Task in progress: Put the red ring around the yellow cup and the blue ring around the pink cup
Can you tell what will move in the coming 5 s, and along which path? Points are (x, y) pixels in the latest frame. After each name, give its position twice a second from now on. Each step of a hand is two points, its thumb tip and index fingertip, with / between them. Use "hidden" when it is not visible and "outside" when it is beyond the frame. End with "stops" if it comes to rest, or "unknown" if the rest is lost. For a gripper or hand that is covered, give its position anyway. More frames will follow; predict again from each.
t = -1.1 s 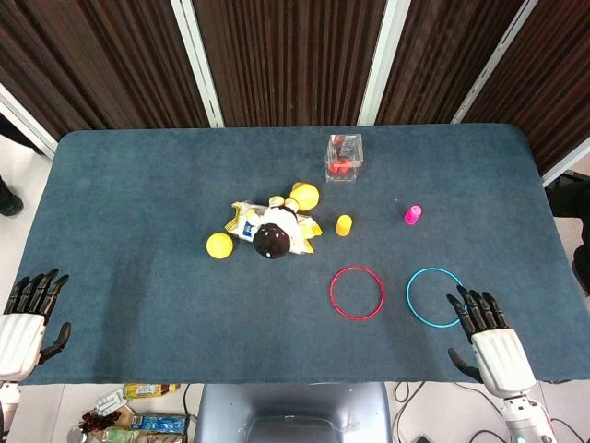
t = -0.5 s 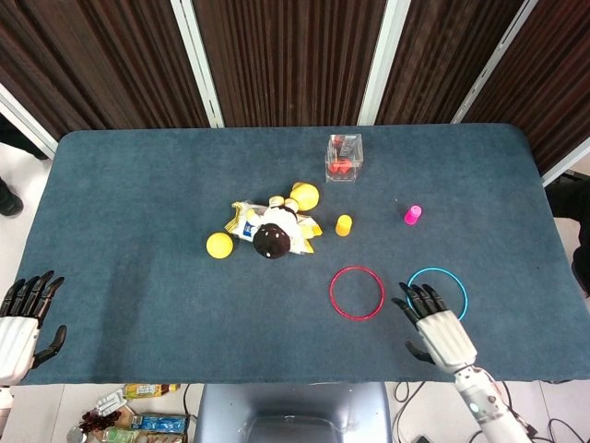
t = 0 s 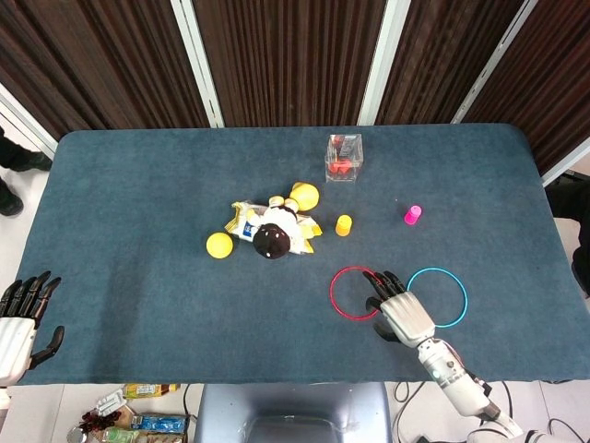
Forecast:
red ring: (357, 293) (357, 294) (357, 294) (360, 293) (365, 274) (359, 250) (346, 229) stops
right robot hand: (375, 324)/(368, 308) (369, 310)/(366, 305) (368, 308)/(366, 305) (368, 308)/(366, 304) (370, 291)/(369, 285) (366, 269)/(364, 258) (358, 251)/(352, 234) (374, 269)/(365, 244) (443, 342)/(431, 314) (467, 341)/(461, 320) (455, 331)/(450, 316)

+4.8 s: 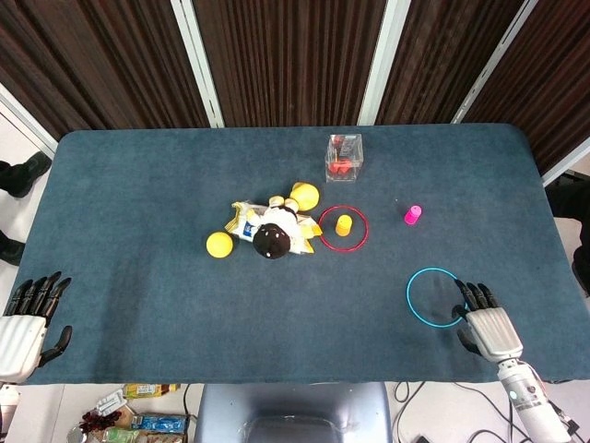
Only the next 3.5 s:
blue ring: (437, 297) (437, 297) (437, 300) (440, 292) (439, 267) (439, 229) (430, 216) (411, 213)
left robot hand: (69, 327)/(71, 279) (66, 326)/(67, 278) (66, 326)/(67, 278) (65, 326)/(66, 278) (63, 327)/(64, 279) (62, 325)/(62, 277) (60, 324)/(59, 276) (59, 324)/(57, 276)
right robot hand: (459, 331)/(454, 315) (450, 330)/(445, 318) (447, 326)/(445, 318) (444, 317)/(443, 309) (435, 293)/(435, 285) (421, 256)/(423, 246) (415, 241)/(416, 228) (415, 239)/(411, 223)

